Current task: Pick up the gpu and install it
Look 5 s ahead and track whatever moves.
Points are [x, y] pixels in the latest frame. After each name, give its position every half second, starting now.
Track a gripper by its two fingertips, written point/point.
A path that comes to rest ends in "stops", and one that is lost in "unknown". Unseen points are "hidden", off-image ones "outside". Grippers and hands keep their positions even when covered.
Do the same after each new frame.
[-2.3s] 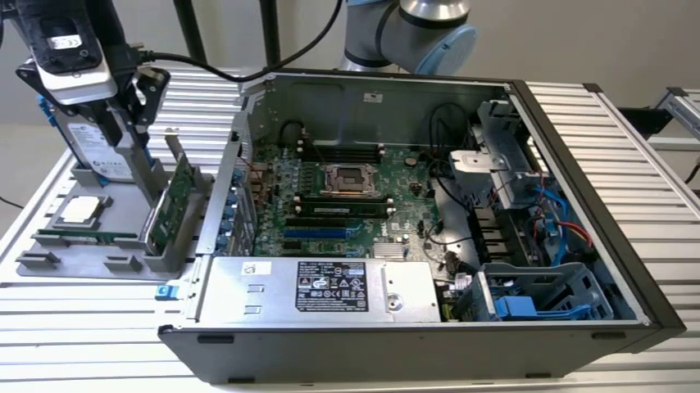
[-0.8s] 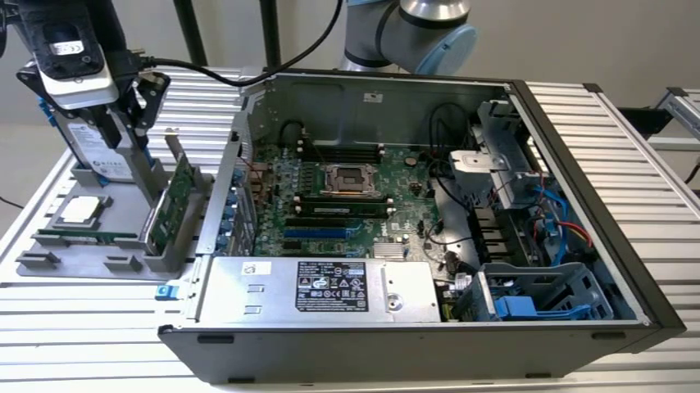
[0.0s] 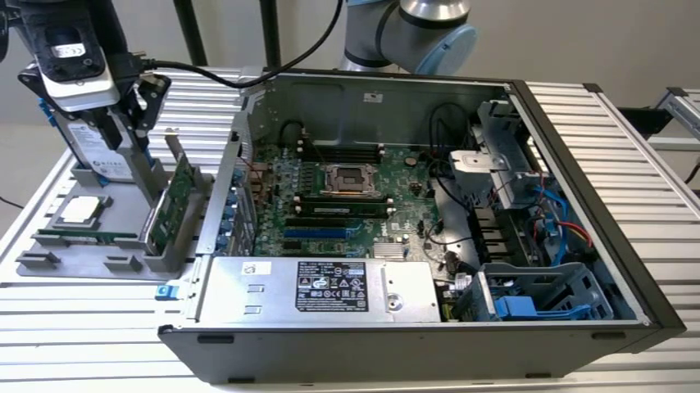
gripper: [163, 144]/[86, 136] [163, 145]/[87, 137] [164, 146]/[88, 139] [164, 147]/[88, 139] [164, 148]/[89, 140] [165, 149]/[89, 141] [165, 151]/[90, 143] [166, 153]/[92, 145] stops

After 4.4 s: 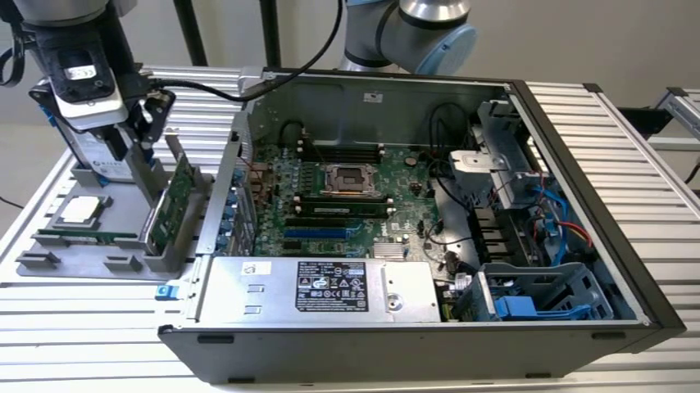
gripper: [167, 155]/[93, 148] [167, 156]/[94, 149] [168, 158]/[95, 150] [169, 159]/[96, 152] [170, 160]/[97, 153] [171, 162]/[99, 154] [172, 163]/[100, 156] [173, 164]/[101, 157] stops

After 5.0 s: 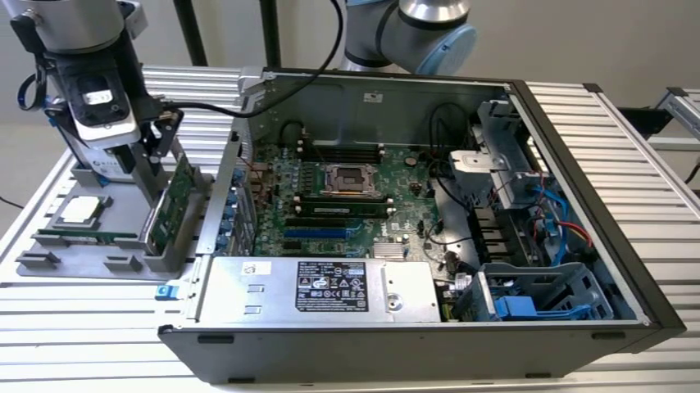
gripper: [174, 168]/[103, 161] [175, 169]/[104, 162] [175, 171]/[104, 163] [175, 172]/[105, 164] [176, 173]/[105, 165] [176, 174]/[106, 166] [177, 175]/[107, 168] [179, 176]/[109, 170] [184, 177]/[115, 173] stops

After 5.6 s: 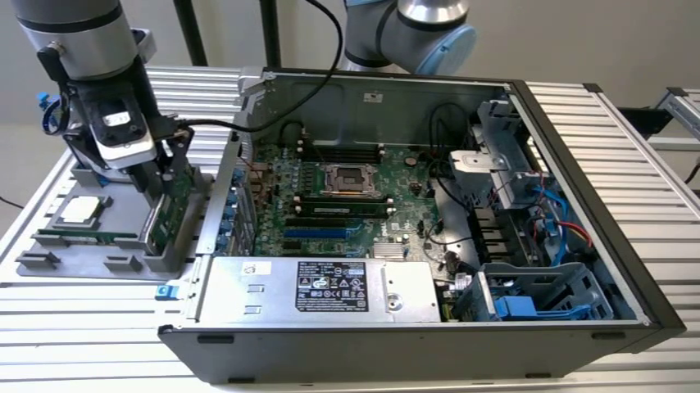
gripper: [186, 185]/[118, 182] [188, 188]/[120, 185] [186, 191]/[120, 187] [186, 194]/[121, 189] [187, 196]/[123, 191] [187, 197]/[123, 191] [187, 198]/[124, 192] [188, 200]/[125, 194] stops

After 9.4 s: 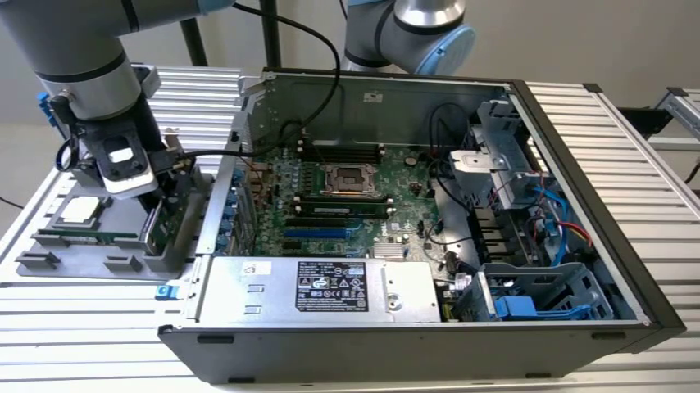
gripper: [190, 206]/[128, 204] [190, 206]/[128, 204] [187, 207]/[132, 204] [162, 211]/[162, 211] [162, 211]/[162, 211] [162, 211]/[162, 211] [162, 211]/[162, 211] [162, 211]/[162, 211] [162, 211]/[162, 211] [161, 208]/[161, 208] [160, 205]/[160, 205]

